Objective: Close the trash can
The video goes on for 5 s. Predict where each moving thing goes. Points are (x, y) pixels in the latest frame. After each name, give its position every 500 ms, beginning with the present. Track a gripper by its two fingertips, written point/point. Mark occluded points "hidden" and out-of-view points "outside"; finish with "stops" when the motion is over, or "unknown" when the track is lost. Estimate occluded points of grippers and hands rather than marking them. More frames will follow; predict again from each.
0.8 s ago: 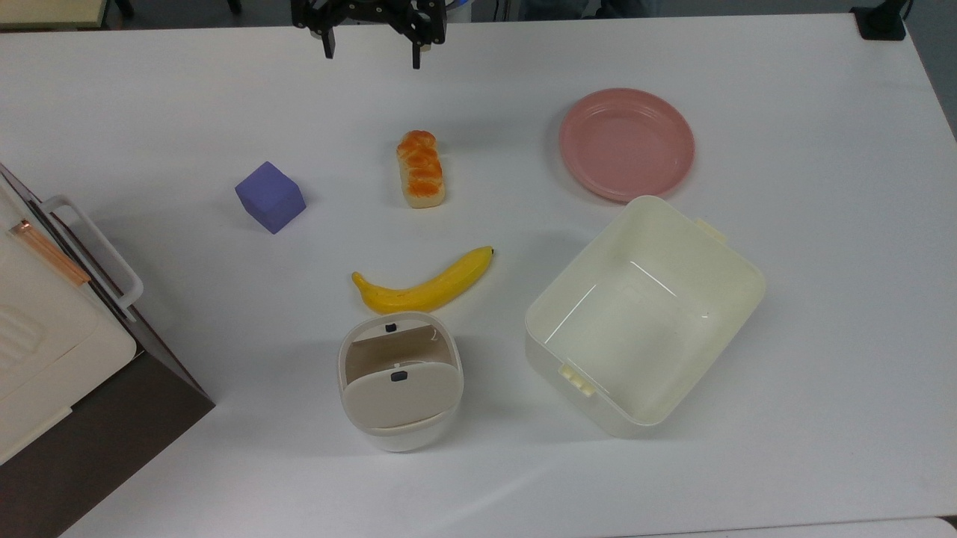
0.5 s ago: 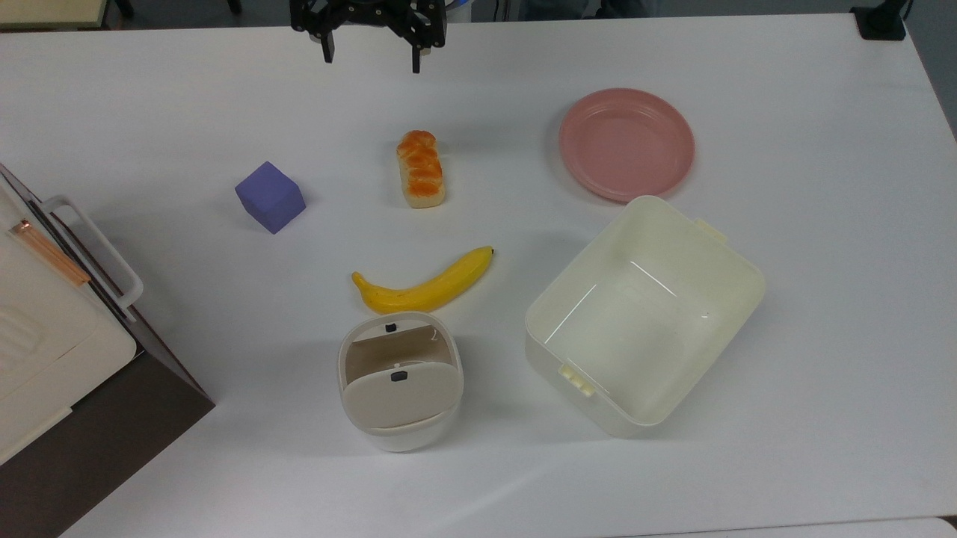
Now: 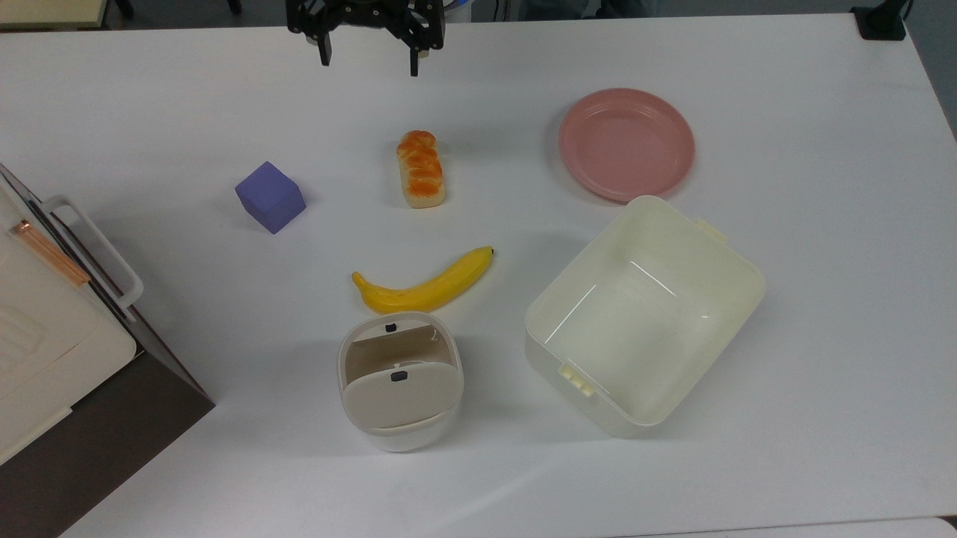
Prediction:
gripper: (332, 62)/(412, 71) (332, 76)/(412, 85) (367, 104)/(408, 105) (380, 195)/(381, 196) (342, 317)/(343, 317) (380, 356)/(381, 356) (387, 366)/(388, 366) (387, 369)/(388, 369) (386, 369)/(387, 369) (388, 380)/(389, 380) (383, 397)/(383, 397)

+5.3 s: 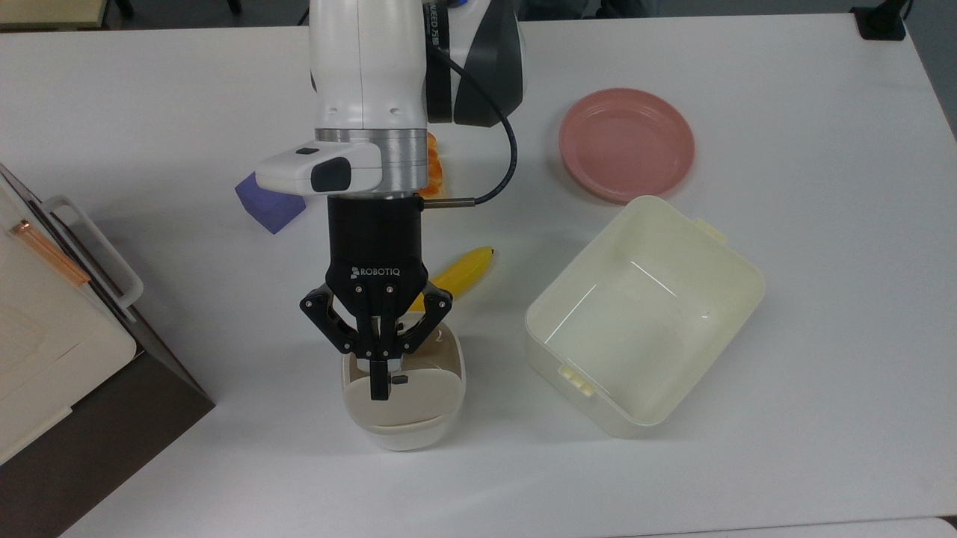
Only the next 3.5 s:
gripper: (380, 398)/(381, 398) (385, 399)/(386, 399) (385, 371)/(386, 371) (397, 367)/(398, 367) (398, 364)/(399, 364) (385, 276)/(397, 277) (359, 113)/(434, 119) (343, 58)/(425, 68)

